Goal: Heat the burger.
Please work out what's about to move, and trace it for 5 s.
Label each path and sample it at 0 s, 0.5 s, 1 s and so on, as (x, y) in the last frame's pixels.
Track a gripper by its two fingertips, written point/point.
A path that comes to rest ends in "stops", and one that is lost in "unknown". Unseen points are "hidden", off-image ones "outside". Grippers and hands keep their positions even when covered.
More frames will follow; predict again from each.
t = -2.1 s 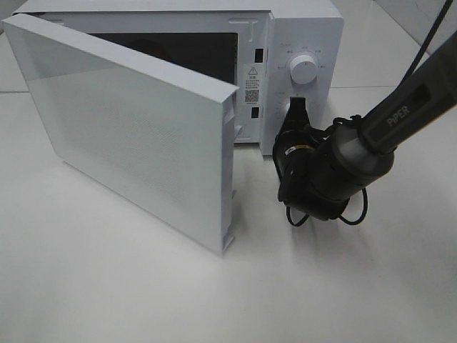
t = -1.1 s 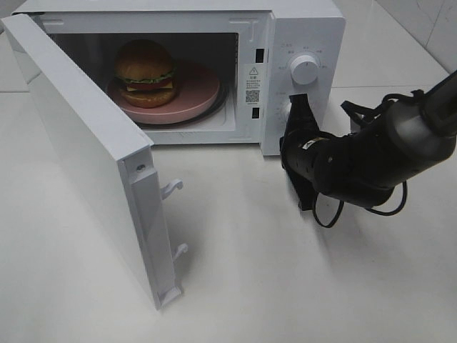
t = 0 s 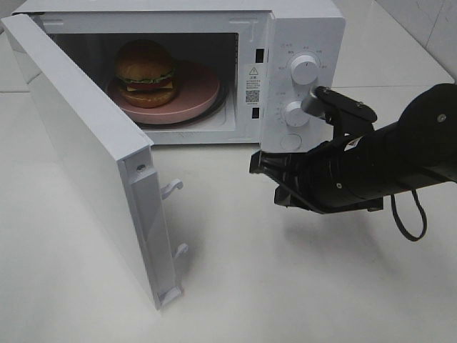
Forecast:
right gripper: (280, 187)/(280, 197) (316, 234)/(318, 242) (323, 204)/(328, 213) (311, 147)/(319, 176) (286, 101)/(295, 152) (251, 92)/(259, 150) (223, 91)/(229, 147) (197, 89)/(201, 142) (186, 87)/(189, 132) (189, 91)/(192, 121) (192, 100)/(193, 118)

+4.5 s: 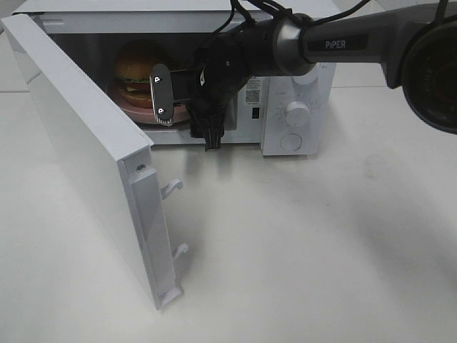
burger: (146, 74) (154, 73) (159, 75) (155, 86) (153, 96) (154, 99) (156, 101) (166, 106) (180, 102) (195, 98) (213, 96)
pink plate: (163, 93) (168, 95) (172, 98) (171, 107) (170, 114) (173, 115) (176, 118) (189, 124) (203, 124) (217, 124) (236, 126)
right gripper: (189, 91)/(192, 121) (192, 100)/(193, 118) (195, 108)/(195, 117) (199, 116)/(199, 125) (203, 124)/(204, 132) (209, 127)/(211, 135) (214, 130)/(216, 139) (227, 137)/(228, 146) (241, 139)/(243, 148) (258, 147)/(261, 155) (279, 157)/(284, 166)

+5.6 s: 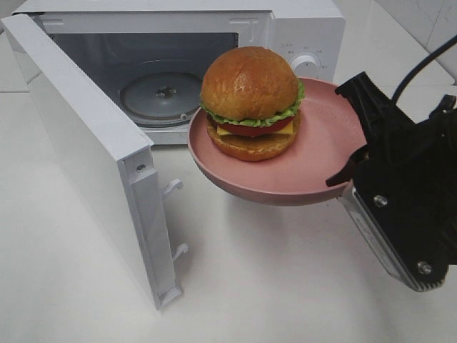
burger: (252, 104) (291, 122) (334, 139) (386, 133) hidden hidden hidden hidden hidden hidden hidden
pink plate: (280, 140) (325, 164) (370, 187) (422, 184) hidden hidden hidden hidden hidden hidden hidden
right gripper: (327, 182)/(336, 192) (372, 212)/(383, 228) (418, 240)/(431, 259) outside outside outside outside outside outside outside outside

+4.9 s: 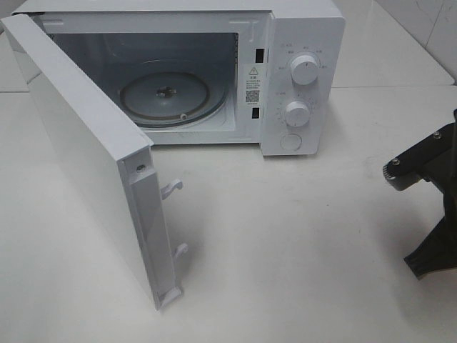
right gripper: outside outside (451, 254)/(452, 264) (449, 264)/(450, 276) (447, 258)/(448, 283) (448, 247)/(448, 297) outside outside outside outside outside

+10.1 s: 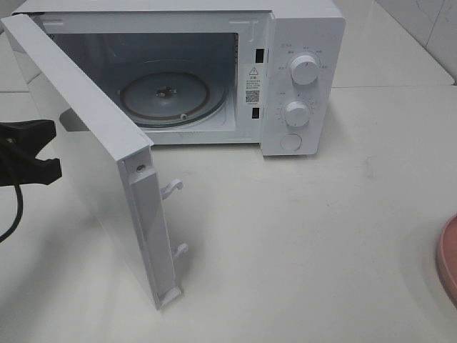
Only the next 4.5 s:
white microwave door: (91, 152) (125, 125) (143, 104) (146, 93) (146, 88) stops
left gripper: (51, 124)/(55, 131) (97, 119)/(100, 127) (143, 105)/(148, 112) (175, 88)/(180, 95) (198, 86)/(204, 91) (213, 100)/(219, 104) (217, 124)/(224, 129) (221, 149)/(229, 153) (160, 176)/(169, 183) (41, 127)/(50, 132)

